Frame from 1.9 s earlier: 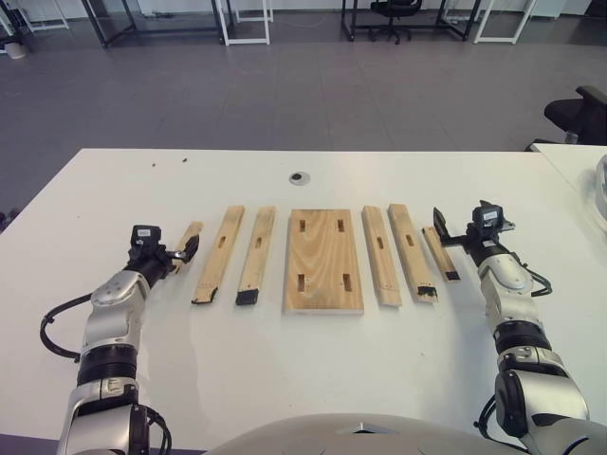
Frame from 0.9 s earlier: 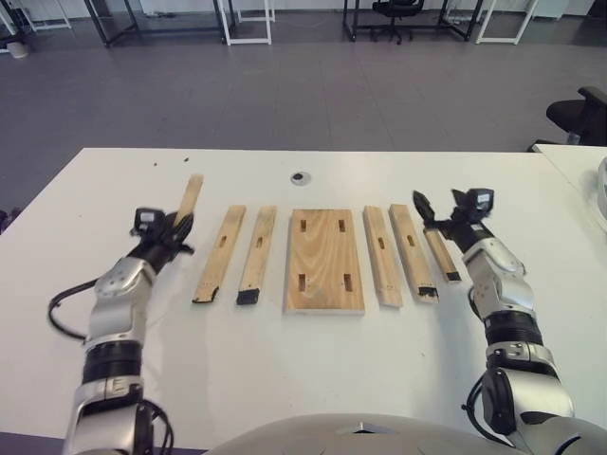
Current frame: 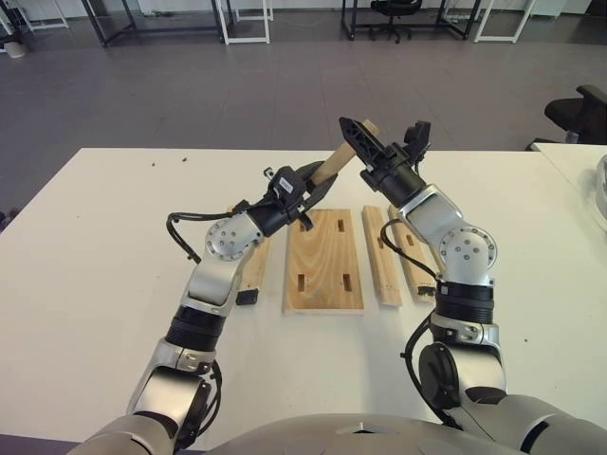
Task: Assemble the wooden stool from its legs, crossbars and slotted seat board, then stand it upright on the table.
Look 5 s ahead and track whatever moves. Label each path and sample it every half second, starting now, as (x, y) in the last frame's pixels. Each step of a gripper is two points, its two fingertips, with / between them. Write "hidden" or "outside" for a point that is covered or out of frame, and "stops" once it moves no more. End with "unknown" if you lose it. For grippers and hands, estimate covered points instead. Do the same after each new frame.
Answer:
short wooden crossbar: (342, 155) (346, 159) (401, 207) (407, 219) (397, 220) (401, 220) (402, 220) (387, 205) (367, 186) (354, 178) (341, 184)
slotted wooden leg: (381, 256) (381, 256) (381, 256) (384, 255) (387, 254) (391, 253) (393, 251) (371, 233) (342, 209) (323, 196) (312, 201)
left gripper: (338, 174)/(323, 161) (341, 178)/(328, 164) (309, 178)/(285, 163) (297, 180)/(271, 165) (293, 182)/(266, 168) (294, 185)/(267, 171) (294, 181)/(267, 167) (295, 166)/(274, 159) (297, 149)/(282, 150) (301, 145)/(291, 152) (298, 162)/(288, 168)
right gripper: (340, 118)/(357, 122) (336, 133)/(348, 138) (396, 187)/(406, 193) (401, 201)/(411, 205) (389, 203)/(400, 203) (384, 223)/(403, 224) (378, 244)/(405, 238) (363, 240)/(389, 227) (346, 229)/(368, 211) (334, 224)/(354, 203) (331, 233)/(351, 209)

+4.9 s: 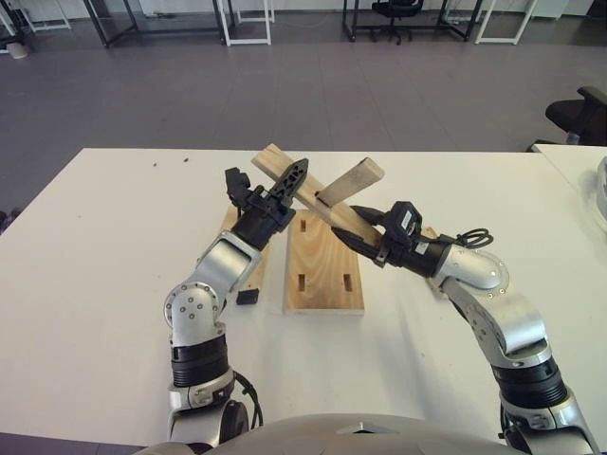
short wooden crossbar: (350, 182) (308, 197) (274, 232) (289, 235) (324, 243) (347, 252) stops
slotted wooden leg with black tip: (257, 255) (257, 255) (257, 255) (257, 255) (257, 255) (257, 255) (257, 255) (260, 253) (300, 98) (348, 110) (372, 139)
slotted wooden leg: (320, 198) (280, 215) (236, 247) (241, 233) (275, 228) (294, 245) stops
slotted wooden seat board: (322, 261) (322, 261) (322, 262) (312, 259) (323, 257) (335, 262) stops
left gripper: (307, 159)/(297, 165) (263, 178)/(255, 185) (222, 215)/(216, 223) (241, 201)/(225, 208) (289, 193)/(263, 195) (311, 189)/(281, 184) (274, 250)/(237, 242) (263, 271)/(240, 266) (291, 144)/(264, 130) (321, 157)/(300, 133) (319, 179)/(299, 152)
right gripper: (332, 227)/(352, 206) (335, 256)/(354, 225) (359, 289)/(372, 259) (342, 295)/(355, 264) (355, 274)/(371, 246) (386, 235)/(410, 213) (402, 218)/(431, 201) (396, 223)/(422, 204) (382, 86)/(402, 89) (374, 34)/(390, 42) (401, 82)/(414, 89)

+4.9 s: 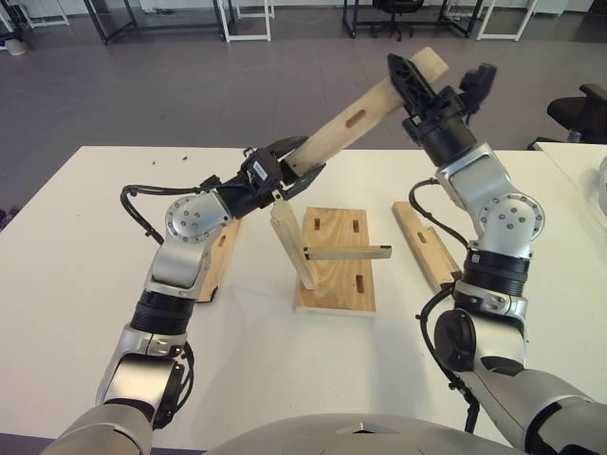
short wooden crossbar: (347, 252) (347, 252) (362, 249) (383, 245) (379, 247) (370, 259) (355, 263) (311, 266) (305, 254) (286, 212) (296, 209)
short wooden crossbar: (443, 254) (443, 254) (443, 254) (443, 254) hidden hidden (443, 254) (443, 254) (444, 254) (449, 251) (455, 253)
slotted wooden leg with black tip: (359, 116) (424, 234) (438, 247) (440, 231) (431, 232) (416, 237) (387, 237) (284, 225) (287, 215) (303, 179) (313, 180)
slotted wooden leg: (294, 245) (294, 245) (310, 244) (334, 245) (333, 247) (326, 266) (326, 276) (340, 297) (328, 285) (260, 229) (269, 228)
slotted wooden seat board: (335, 262) (335, 262) (344, 260) (356, 257) (354, 258) (340, 269) (337, 276) (345, 288) (344, 283) (331, 269) (337, 271)
left gripper: (325, 164)/(308, 136) (293, 237)/(264, 214) (302, 246)/(271, 222) (322, 244)/(289, 222) (324, 242)/(292, 219) (317, 248)/(287, 223) (297, 269)/(270, 246) (312, 257)/(297, 230) (265, 300)/(260, 263) (285, 238)/(267, 214) (278, 282)/(269, 246)
right gripper: (389, 54)/(401, 62) (452, 192)/(463, 200) (455, 208)/(468, 214) (436, 197)/(458, 200) (406, 215)/(442, 214) (389, 243)/(432, 234) (398, 313)/(409, 289) (360, 333)/(361, 304) (403, 253)/(412, 231) (395, 287)/(400, 261) (373, 245)/(382, 224)

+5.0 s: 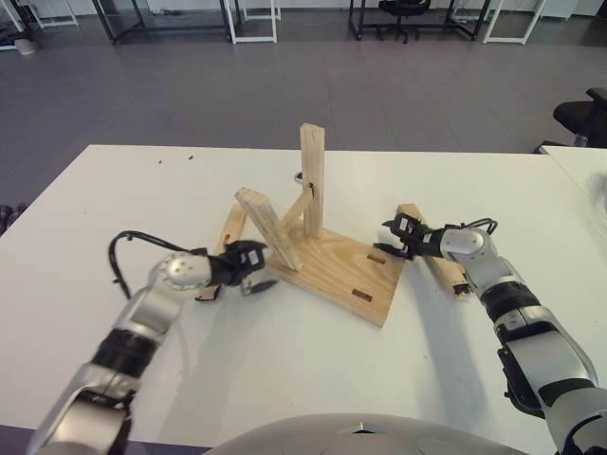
short wooden crossbar: (296, 209) (336, 189) (336, 189) (336, 189) (338, 190) (325, 187) stops
short wooden crossbar: (455, 253) (450, 252) (448, 253) (441, 255) (442, 255) (345, 173) (340, 178) (274, 203) (188, 221) (194, 218) (195, 220)
slotted wooden leg with black tip: (313, 180) (376, 181) (376, 181) (376, 181) (377, 183) (363, 177) stops
slotted wooden leg: (269, 228) (297, 181) (297, 181) (297, 181) (299, 182) (286, 181) stops
slotted wooden leg: (434, 251) (431, 249) (426, 250) (415, 252) stops
left gripper: (278, 282)/(269, 246) (291, 240)/(265, 217) (306, 246)/(280, 223) (307, 250)/(281, 228) (320, 227)/(288, 209) (345, 135)/(334, 139) (333, 136)/(323, 143) (268, 170)/(259, 176) (178, 197)/(171, 203) (185, 193)/(177, 200) (193, 201)/(181, 206)
right gripper: (373, 245)/(382, 224) (453, 227)/(478, 221) (441, 253)/(463, 248) (429, 259)/(449, 254) (434, 260)/(451, 257) (340, 186)/(357, 171) (337, 190)/(352, 173) (343, 218)/(364, 197) (365, 252)/(386, 237) (362, 258)/(383, 242) (361, 256)/(381, 240)

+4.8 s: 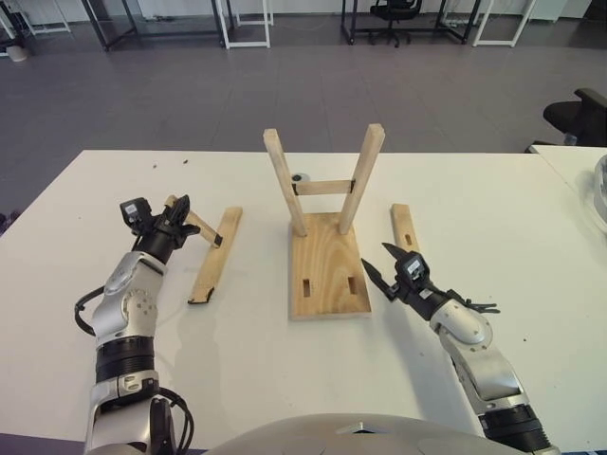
short wooden crossbar: (193, 221) (196, 220) (196, 220) (181, 202) (191, 100) (266, 124) (361, 219) (390, 238) (362, 247) (356, 248) (357, 247)
slotted wooden leg: (216, 255) (209, 253) (206, 252) (202, 229) (252, 130) (310, 151) (394, 236) (432, 246) (411, 236) (406, 233) (408, 230)
left gripper: (187, 195)/(178, 202) (203, 210)/(186, 213) (211, 245)/(187, 242) (208, 247)/(182, 243) (249, 177)/(217, 164) (296, 195)/(270, 172) (301, 246)/(276, 221) (296, 256)/(265, 232) (299, 257)/(266, 233) (299, 254)/(266, 230) (297, 250)/(264, 227)
right gripper: (361, 258)/(382, 243) (359, 252)/(379, 236) (356, 252)/(377, 235) (360, 237)/(381, 223) (337, 83)/(358, 83) (340, 82)/(355, 86) (420, 183)/(432, 189) (454, 199)/(467, 205) (410, 193)/(426, 192) (400, 213)/(419, 210) (403, 239)/(425, 235)

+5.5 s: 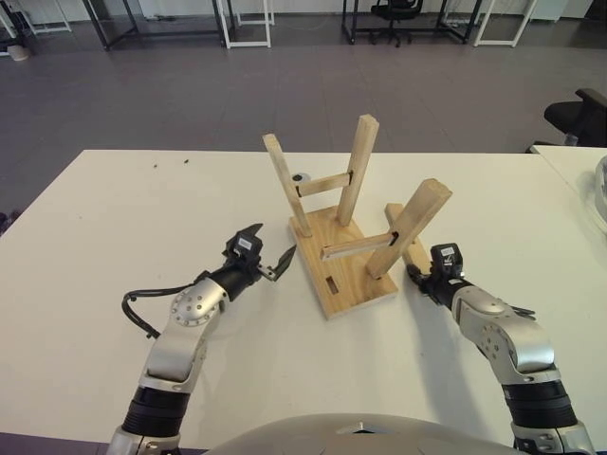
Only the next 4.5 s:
short wooden crossbar: (358, 246) (358, 246) (358, 246) (358, 246) (358, 246) (313, 246) (299, 246) (307, 240) (318, 235) (325, 239)
slotted wooden leg: (410, 228) (410, 228) (410, 228) (410, 228) (410, 228) (366, 241) (353, 244) (359, 239) (369, 234) (378, 234)
slotted wooden leg: (287, 184) (287, 184) (287, 184) (287, 184) (287, 184) (276, 176) (276, 174) (286, 170) (295, 167) (296, 169)
slotted wooden leg: (411, 249) (470, 87) (354, 45) (344, 63) (264, 154) (230, 228) (238, 234) (256, 227) (273, 222) (280, 227)
slotted wooden seat board: (340, 261) (340, 261) (340, 261) (340, 261) (340, 261) (315, 260) (308, 260) (315, 255) (322, 249) (326, 250)
left gripper: (296, 246)/(263, 224) (298, 50)/(266, 63) outside (305, 0)/(290, 0) (260, 107)/(244, 111) (219, 188)/(207, 195) (233, 195)/(216, 204) (256, 189)/(235, 195) (277, 186)/(253, 190) (290, 195)/(266, 197)
right gripper: (407, 265)/(431, 261) (469, 129)/(504, 117) (371, 97)/(403, 58) (365, 109)/(395, 68) (413, 207)/(437, 180) (363, 283)/(378, 255) (367, 268)/(389, 243) (332, 236)/(353, 204) (295, 211)/(313, 174) (304, 213)/(325, 189)

